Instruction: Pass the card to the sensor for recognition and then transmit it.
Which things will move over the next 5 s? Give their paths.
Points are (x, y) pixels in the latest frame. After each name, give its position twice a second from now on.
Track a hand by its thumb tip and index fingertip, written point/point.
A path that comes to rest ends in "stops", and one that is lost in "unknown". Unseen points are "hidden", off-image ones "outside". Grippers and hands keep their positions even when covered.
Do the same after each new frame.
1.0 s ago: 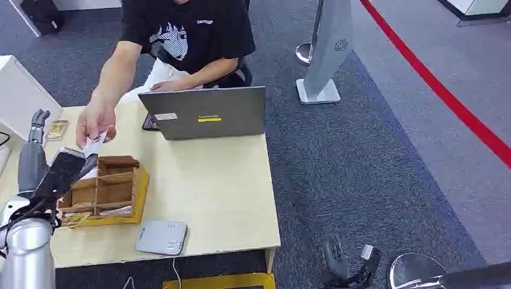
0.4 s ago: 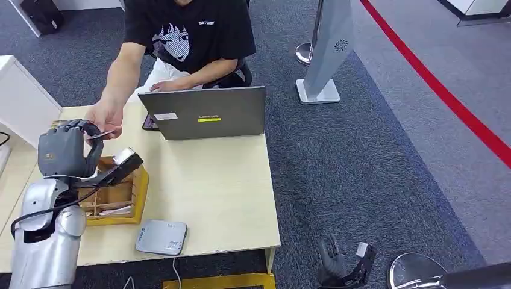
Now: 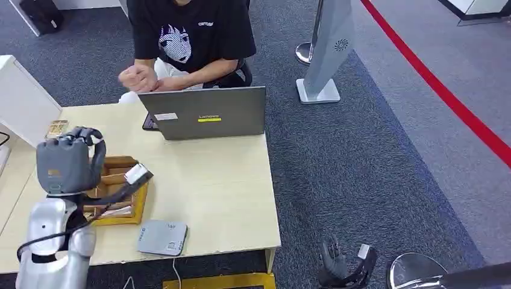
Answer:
white and red card: (91, 139) (156, 212) (154, 230) (154, 234) (156, 236) (147, 217) (118, 171) (106, 153) (99, 149) (140, 92) (153, 77)
left robot hand: (101, 142)/(100, 134) (157, 217)/(157, 208) (158, 233)/(158, 224) (158, 237)/(157, 229) (159, 240)/(158, 231) (151, 220)/(150, 212) (125, 172)/(123, 164) (109, 156)/(106, 148) (102, 153)/(100, 145) (111, 178)/(103, 139) (111, 232)/(108, 185)
right robot hand: (324, 244)/(334, 237) (327, 249)/(338, 242) (330, 250)/(340, 243) (330, 250)/(340, 243) (330, 250)/(340, 243) (327, 248)/(337, 241) (321, 244)/(330, 237) (314, 241)/(324, 234) (312, 241)/(323, 233) (316, 242)/(326, 234) (328, 248)/(338, 240)
human hand on the left: (133, 73)/(122, 80) (154, 78)/(159, 87) (155, 80)/(161, 89) (155, 80)/(161, 89) (155, 80)/(161, 89) (160, 73)/(167, 82) (174, 57)/(183, 66) (106, 120)/(118, 132) (98, 142)/(92, 147) (134, 92)/(135, 100) (195, 77)/(202, 82)
human hand on the right: (153, 84)/(151, 91) (200, 81)/(218, 85) (200, 83)/(220, 86) (201, 83)/(220, 86) (203, 82)/(221, 86) (192, 80)/(203, 85) (164, 75)/(156, 81) (156, 77)/(149, 82) stops

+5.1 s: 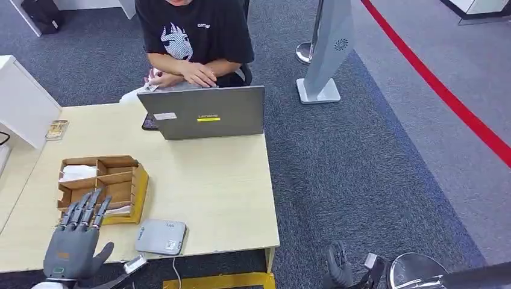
white and red card: (154, 77) (157, 82) (157, 81) (157, 80) (157, 79) (157, 80) (155, 81) (155, 83) (156, 84) stops
yellow patterned card: (73, 220) (73, 220) (73, 220) (73, 220) (73, 219) (73, 217) (55, 200) (63, 165) (92, 120) (121, 75) hidden
left robot hand: (110, 244)/(109, 197) (69, 245)/(60, 198) (74, 241)/(63, 195) (79, 237)/(66, 192) (78, 231)/(68, 198) (72, 223)/(70, 211) (57, 204)/(57, 196) (48, 188)/(39, 173) (43, 177)/(19, 150) (39, 165)/(0, 128) (51, 238)/(13, 261)
right robot hand: (331, 249)/(341, 242) (329, 250)/(339, 243) (327, 250)/(338, 243) (326, 250)/(336, 243) (325, 249)/(335, 242) (325, 248)/(335, 241) (324, 248)/(334, 241) (321, 247)/(332, 240) (318, 246)/(328, 239) (315, 244)/(324, 237) (335, 260)/(345, 252)
human hand on the left: (208, 76)/(216, 81) (216, 80)/(226, 85) (215, 79)/(225, 84) (214, 78)/(224, 84) (213, 79)/(223, 85) (212, 80)/(221, 86) (192, 72)/(200, 80) (168, 69)/(175, 78) (145, 72)/(151, 79) (121, 75)/(126, 80) (104, 82)/(97, 88)
human hand on the right: (156, 74)/(147, 82) (157, 79)/(149, 86) (155, 80)/(149, 82) (153, 82)/(149, 78) (154, 83)/(149, 80) (157, 84)/(150, 87) (160, 82)/(151, 88) (159, 81)/(150, 88) (156, 82)/(148, 89) (152, 82)/(147, 89) (156, 86)/(153, 91)

